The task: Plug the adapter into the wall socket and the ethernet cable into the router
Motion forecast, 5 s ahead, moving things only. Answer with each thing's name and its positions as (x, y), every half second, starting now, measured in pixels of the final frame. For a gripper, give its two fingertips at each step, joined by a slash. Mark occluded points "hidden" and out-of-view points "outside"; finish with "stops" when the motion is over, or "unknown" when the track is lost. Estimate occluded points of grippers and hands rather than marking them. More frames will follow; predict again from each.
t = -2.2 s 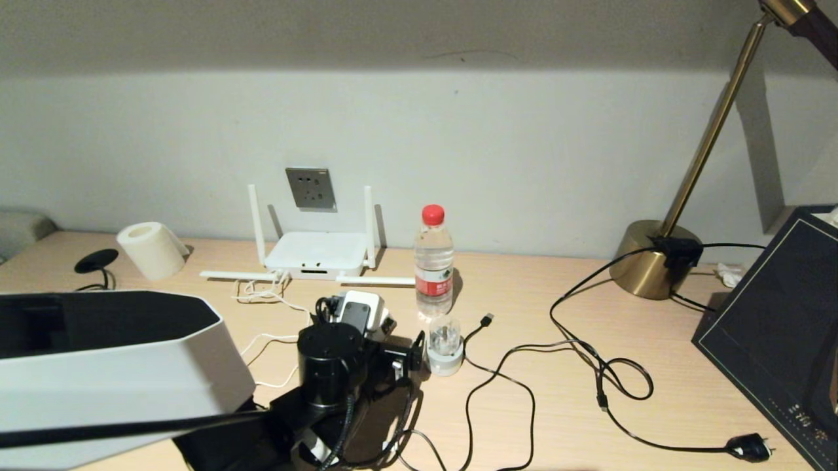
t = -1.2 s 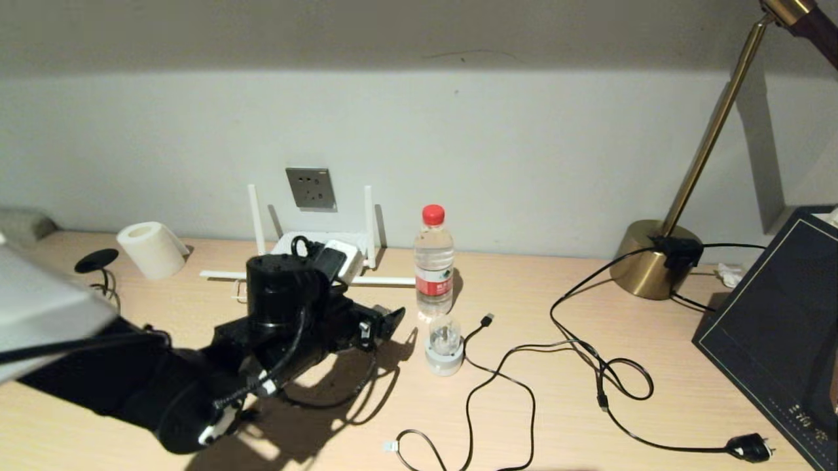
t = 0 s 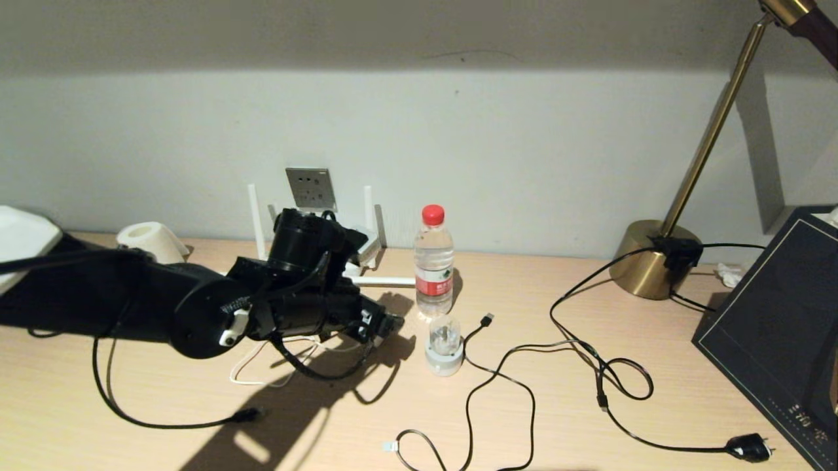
robot's left gripper: (352, 291)/(403, 320) (357, 293)/(406, 324) (360, 297)/(408, 330) (361, 300)/(407, 334) (361, 300)/(407, 334) (360, 303)/(406, 338) (359, 300)/(404, 337) (352, 299)/(398, 337) (355, 287)/(398, 327) stops

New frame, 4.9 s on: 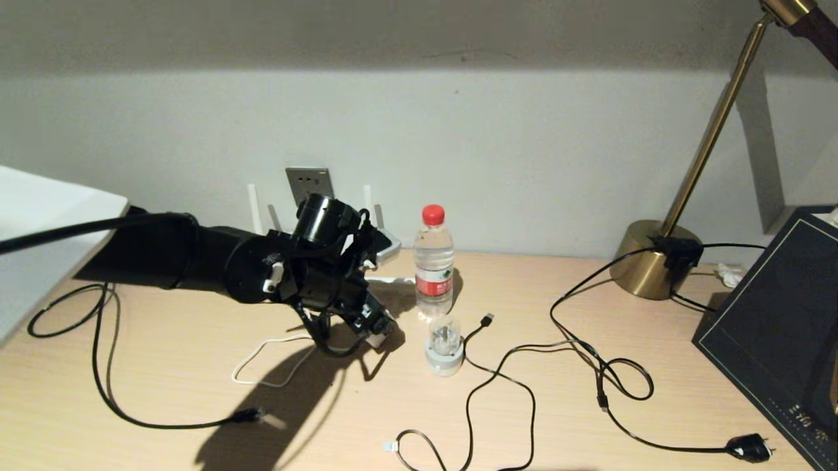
white power adapter: (377, 327) (377, 327) (376, 326) (374, 325) (374, 324) (362, 309) (315, 276) (278, 235) (284, 215) (287, 205) (287, 203)
robot's left gripper: (361, 282)/(398, 323) (362, 286)/(400, 327) (364, 289)/(402, 330) (370, 297)/(396, 326) (379, 314)/(388, 323) (379, 286)/(390, 292) (302, 264)/(315, 265) (267, 227)/(281, 227) (285, 205)/(298, 206) (293, 198)/(305, 200) (293, 198)/(306, 199)

